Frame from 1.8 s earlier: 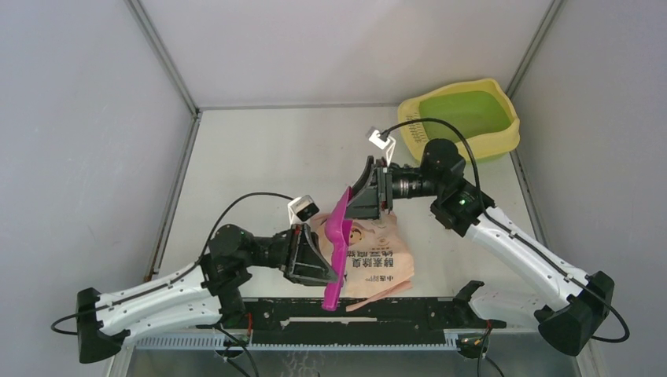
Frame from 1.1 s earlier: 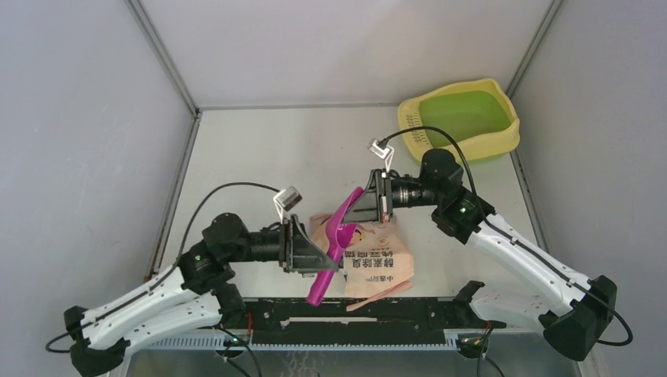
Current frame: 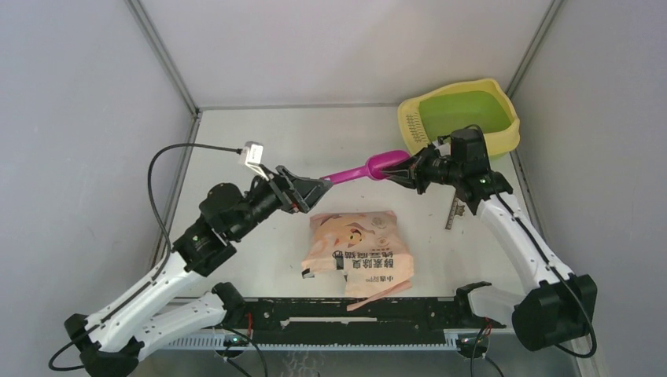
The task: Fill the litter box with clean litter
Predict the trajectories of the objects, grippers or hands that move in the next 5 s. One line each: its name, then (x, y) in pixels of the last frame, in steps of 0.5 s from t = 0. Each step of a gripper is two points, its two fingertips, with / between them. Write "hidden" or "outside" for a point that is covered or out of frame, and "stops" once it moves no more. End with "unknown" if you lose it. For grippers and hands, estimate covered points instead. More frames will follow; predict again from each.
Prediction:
magenta plastic scoop: (371, 169) (358, 163) (353, 162) (348, 165) (348, 165) (345, 166) (342, 167) (343, 167) (335, 166) (323, 164) (304, 174)
robot's left gripper: (310, 178)/(329, 180) (316, 169)/(326, 163) (322, 172)/(329, 166) (324, 170)/(328, 167) (321, 175)/(330, 165) (319, 173)/(328, 164) (322, 174)/(324, 171) (320, 174)/(324, 169) (321, 173)/(323, 171) (310, 172)/(312, 169) (281, 182)/(282, 179)
robot's right gripper: (382, 173)/(382, 173) (368, 167)/(368, 167) (364, 167)/(364, 167) (357, 171)/(357, 171) (357, 169)/(357, 169) (354, 171)/(354, 171) (350, 172)/(350, 172) (352, 173)/(352, 173) (354, 173)/(354, 173) (366, 163)/(373, 178) (364, 219)/(380, 217)

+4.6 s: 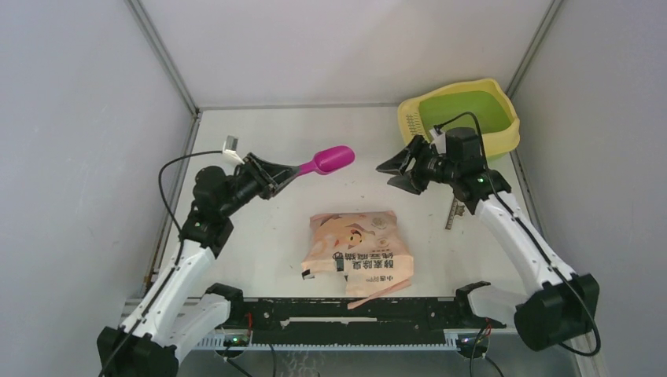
magenta plastic scoop: (320, 164) (299, 181) (286, 199) (285, 206) (286, 207) (288, 209) (290, 212) (291, 211) (291, 208) stops
peach printed litter bag: (362, 253) (362, 253) (362, 253) (362, 253) (362, 253) (362, 253) (362, 253) (361, 253) (359, 252) (355, 250) (347, 244)
robot's left gripper: (297, 171)/(299, 168) (277, 190)/(279, 187) (265, 212)/(267, 208) (265, 214)/(267, 210) (266, 215)/(268, 211) (268, 215)/(270, 211) (269, 222)/(271, 218) (269, 215)/(272, 212) stops
robot's right gripper: (377, 169)/(387, 181) (352, 251)/(368, 238) (330, 270)/(337, 249) (323, 295)/(326, 272) (325, 272)/(330, 250) (324, 277)/(329, 255) (371, 234)/(397, 228) (418, 246)/(439, 258) (390, 243)/(408, 254) (366, 257)/(380, 267) (363, 263)/(369, 269)

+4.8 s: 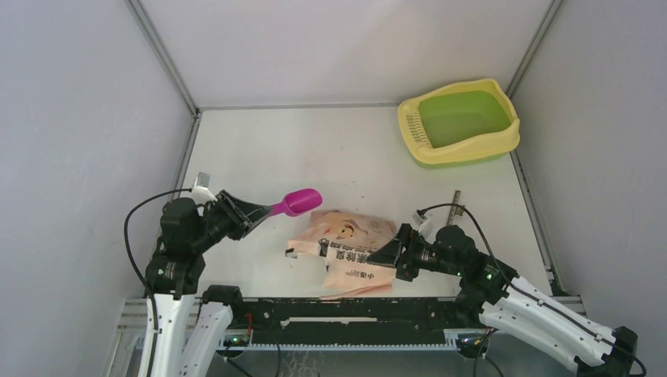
magenta plastic scoop: (291, 205) (288, 200) (274, 156) (273, 165) (281, 213) (280, 220) (284, 231) (292, 238) (299, 246) (302, 254) (305, 257)
peach printed litter bag: (349, 249) (342, 234) (354, 177) (356, 176) (352, 201) (357, 215) (354, 219) (352, 221) (354, 224) (357, 226) (359, 227)
robot's left gripper: (268, 211)/(271, 208) (264, 207)/(267, 204) (250, 167)/(253, 164) (249, 176)/(251, 173) (259, 222)/(263, 218) (259, 225)/(263, 222) (262, 239)/(265, 236) (272, 246)/(274, 243) (278, 244)/(279, 240) (283, 263)/(284, 258) (283, 262)/(284, 257)
robot's right gripper: (366, 260)/(376, 270) (368, 248)/(368, 248) (369, 152)/(369, 152) (374, 175)/(374, 175) (380, 212)/(380, 212) (379, 237)/(379, 237) (374, 246)/(374, 246) (374, 250)/(374, 250) (379, 252)/(379, 252) (385, 254)/(385, 254) (388, 255)/(388, 255)

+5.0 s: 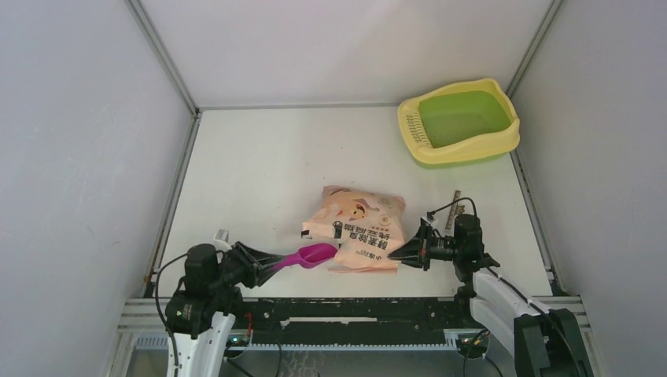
magenta plastic scoop: (305, 257) (303, 253) (300, 251) (298, 243) (296, 237) (294, 233) (294, 240) (292, 240) (306, 245) (315, 233) (322, 218)
robot's left gripper: (282, 262)/(283, 257) (277, 260)/(278, 255) (275, 258)/(276, 253) (273, 248)/(274, 243) (272, 242)/(273, 238) (272, 241)/(273, 237) (271, 246)/(274, 242) (270, 246)/(273, 242) (290, 245)/(294, 243) (297, 227)/(301, 226) (314, 221)/(318, 221)
robot's right gripper: (388, 255)/(388, 255) (389, 256)/(389, 256) (389, 256)/(389, 256) (387, 257)/(387, 257) (384, 258)/(384, 258) (381, 260)/(381, 260) (377, 261)/(377, 261) (374, 263)/(374, 263) (372, 264)/(372, 264) (370, 246)/(370, 246) (372, 228)/(374, 237)

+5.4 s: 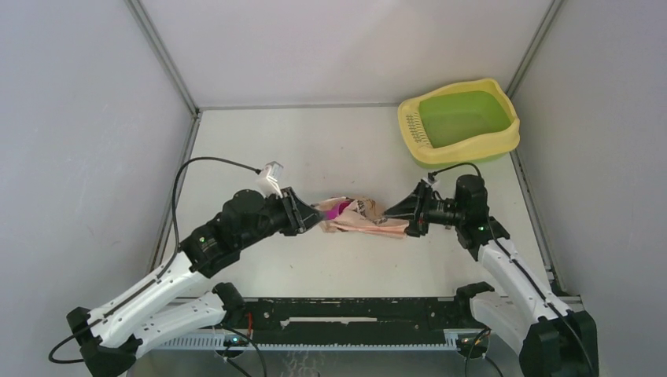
magenta plastic scoop: (330, 212) (339, 204) (343, 192) (343, 189) (342, 187) (341, 186) (341, 186) (335, 197) (335, 205) (347, 207) (360, 210)
peach printed litter bag: (361, 217) (367, 210) (370, 205) (369, 204) (368, 204) (368, 204) (369, 204) (370, 206) (365, 218) (375, 220) (386, 221)
robot's left gripper: (320, 214)/(325, 214) (326, 204)/(331, 202) (330, 190)/(335, 189) (332, 187)/(337, 185) (331, 183)/(336, 182) (330, 182)/(335, 181) (330, 183)/(334, 181) (322, 193)/(327, 192) (326, 199)/(332, 199) (343, 199)/(348, 200) (355, 205)/(360, 207)
robot's right gripper: (382, 214)/(384, 224) (387, 208)/(393, 216) (396, 211)/(408, 214) (402, 213)/(421, 209) (395, 213)/(416, 199) (387, 220)/(407, 198) (384, 217)/(403, 194) (394, 207)/(394, 207) (379, 232)/(379, 232) (390, 224)/(390, 224) (387, 232)/(387, 232)

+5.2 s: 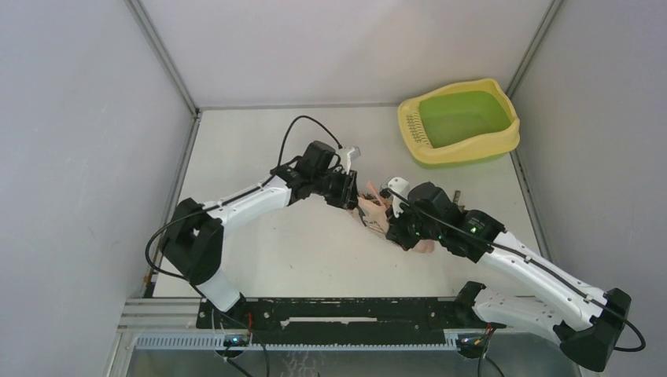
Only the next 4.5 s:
magenta plastic scoop: (364, 210) (369, 219) (371, 220) (367, 226) (360, 231) (355, 235) (347, 238) (346, 238) (341, 231) (341, 234)
robot's left gripper: (358, 208)/(363, 210) (366, 222)/(370, 223) (374, 223)/(376, 223) (363, 231)/(364, 230) (349, 237)/(350, 235) (341, 239)/(342, 238) (339, 242)/(340, 241) (337, 242)/(337, 240) (331, 240)/(332, 238) (324, 245)/(325, 243)
robot's right gripper: (387, 234)/(387, 234) (388, 244)/(388, 244) (388, 247)/(388, 247) (401, 244)/(401, 244) (407, 244)/(407, 244) (410, 245)/(410, 245) (397, 264)/(397, 264) (407, 253)/(407, 253) (400, 246)/(400, 246) (405, 235)/(405, 235)

